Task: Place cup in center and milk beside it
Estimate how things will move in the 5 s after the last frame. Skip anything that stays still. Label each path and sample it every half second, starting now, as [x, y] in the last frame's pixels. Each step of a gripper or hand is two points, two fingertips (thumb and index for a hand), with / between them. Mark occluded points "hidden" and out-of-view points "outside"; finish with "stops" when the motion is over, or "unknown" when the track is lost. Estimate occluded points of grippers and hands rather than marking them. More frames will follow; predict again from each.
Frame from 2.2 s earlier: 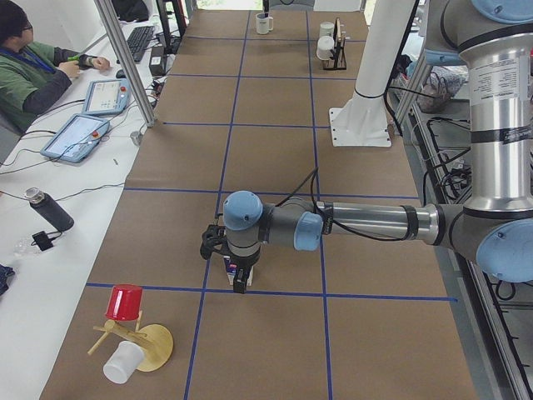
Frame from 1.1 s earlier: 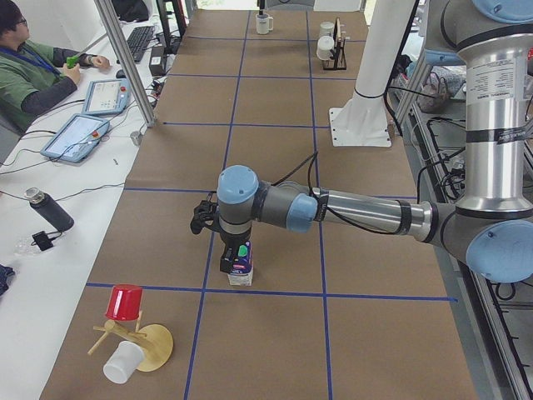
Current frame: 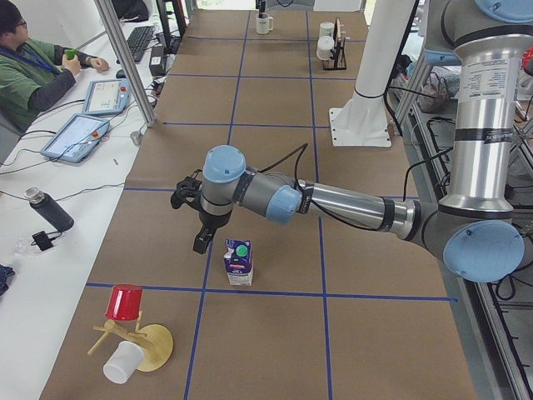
white mug: [264, 24] [264, 24] [264, 23] [263, 22] [260, 24] [251, 30] [243, 36] [245, 54] [255, 82] [266, 109] [268, 116]
hand on the left: [67, 54]/[77, 57] [68, 53]/[77, 55] [67, 47]/[77, 49] [66, 38]/[75, 38] [65, 34]/[74, 35] [66, 42]/[75, 43] [67, 50]/[76, 51] [68, 54]/[77, 56] [69, 57]/[77, 58] stops
robot's right gripper: [262, 20]/[258, 12] [264, 22]/[261, 15] [267, 23]/[265, 18] [267, 24]/[266, 23] [262, 21]/[262, 20] [245, 11]/[245, 11] [236, 27]/[236, 27] [249, 62]/[249, 62] [258, 98]/[258, 98] [266, 115]/[266, 115] [266, 122]/[266, 121]

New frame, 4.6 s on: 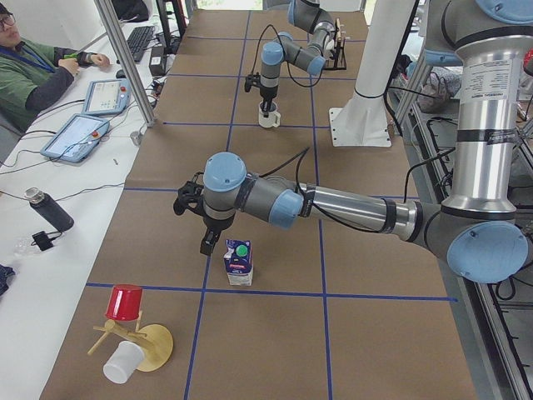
robot's left gripper: [209, 250]/[222, 224] [209, 250]/[222, 224] [210, 251]/[223, 225] [213, 252]/[226, 225] [216, 255]/[228, 229] [223, 263]/[233, 235] [227, 267]/[234, 239] [228, 265]/[233, 238] [231, 271]/[237, 245] [231, 273]/[237, 248] [231, 266]/[235, 250]
robot's right gripper: [267, 118]/[267, 117] [265, 123]/[266, 119] [248, 103]/[252, 93] [220, 56]/[221, 46] [240, 20]/[238, 11] [267, 13]/[267, 4] stops

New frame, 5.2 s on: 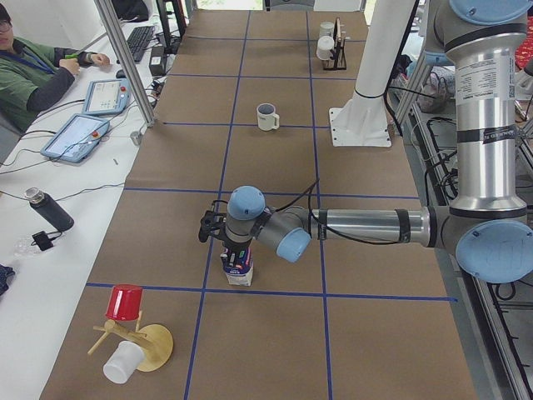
blue and white milk carton: [239, 263] [237, 223] [236, 182] [242, 150] [257, 129] [260, 126] [263, 122] stops
robot's left gripper: [231, 263]/[235, 249] [229, 235]/[233, 221] [224, 182]/[226, 170] [241, 139]/[241, 130] [253, 124]/[253, 116] [257, 119]/[258, 111] [260, 118]/[261, 111] [259, 115]/[260, 101] [249, 112]/[250, 96] [230, 129]/[235, 113] [211, 178]/[222, 160]

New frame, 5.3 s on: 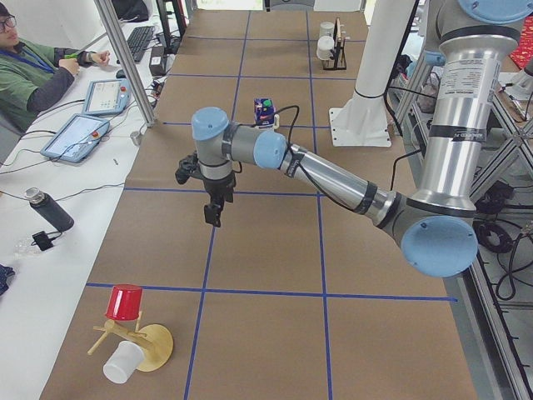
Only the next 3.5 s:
robot's left gripper: [218, 225]/[229, 203] [240, 270]/[247, 242] [237, 271]/[244, 243] [235, 273]/[243, 244] [236, 274]/[244, 245] [237, 274]/[245, 246] [240, 278]/[247, 249] [240, 279]/[247, 251]

